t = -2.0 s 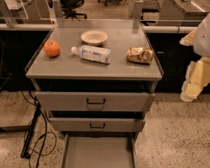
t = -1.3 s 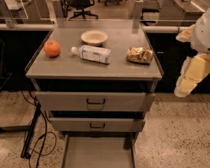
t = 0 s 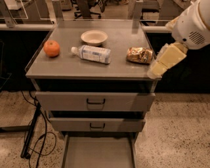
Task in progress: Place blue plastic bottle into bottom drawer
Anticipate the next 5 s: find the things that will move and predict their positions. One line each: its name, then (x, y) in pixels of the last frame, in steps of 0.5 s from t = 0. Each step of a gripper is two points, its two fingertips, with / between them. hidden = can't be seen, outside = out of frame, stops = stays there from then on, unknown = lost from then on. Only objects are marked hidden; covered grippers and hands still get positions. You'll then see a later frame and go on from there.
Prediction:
robot gripper: (151, 76)/(166, 26) (140, 67)/(160, 21) (128, 65)/(149, 22) (117, 65)/(135, 27) (105, 65)/(121, 32) (104, 65)/(118, 33) (97, 65)/(110, 34) (93, 69)/(103, 39) (91, 68)/(100, 44) (92, 65)/(98, 48) (93, 64)/(97, 50)

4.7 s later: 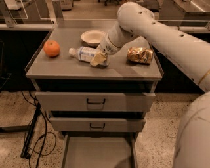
clear plastic bottle with blue label: (90, 56) (90, 56) (92, 57) (95, 57) (101, 54) (106, 62) (107, 69) (104, 77) (103, 95) (104, 111) (104, 120)
robot gripper: (92, 64)/(97, 49) (93, 64)/(97, 50) (95, 64)/(99, 51) (99, 64)/(103, 50) (107, 62)/(111, 47) (111, 72)/(116, 54) (111, 78)/(116, 61) (108, 86)/(113, 70) (108, 105)/(112, 88) (108, 120)/(112, 103) (108, 131)/(111, 113)

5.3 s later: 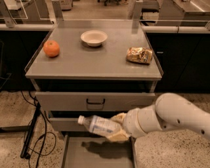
clear plastic bottle with blue label: (103, 127) (104, 130) (105, 134) (105, 135) (103, 138) (106, 145) (107, 150) (106, 153) (105, 155) (104, 157) (103, 158)
robot gripper: (108, 137)/(111, 119) (108, 141)/(112, 124) (109, 144)/(113, 129) (109, 145)/(112, 130) (107, 148)/(111, 133) (110, 154)/(113, 140) (111, 159)/(115, 145) (110, 161)/(114, 148) (109, 162)/(113, 150) (107, 164)/(111, 152) (106, 166)/(110, 154)

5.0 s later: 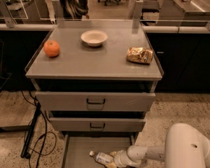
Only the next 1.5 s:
robot gripper: (106, 166)/(110, 154) (106, 166)/(111, 154) (106, 166)/(110, 154) (106, 167)/(113, 150)

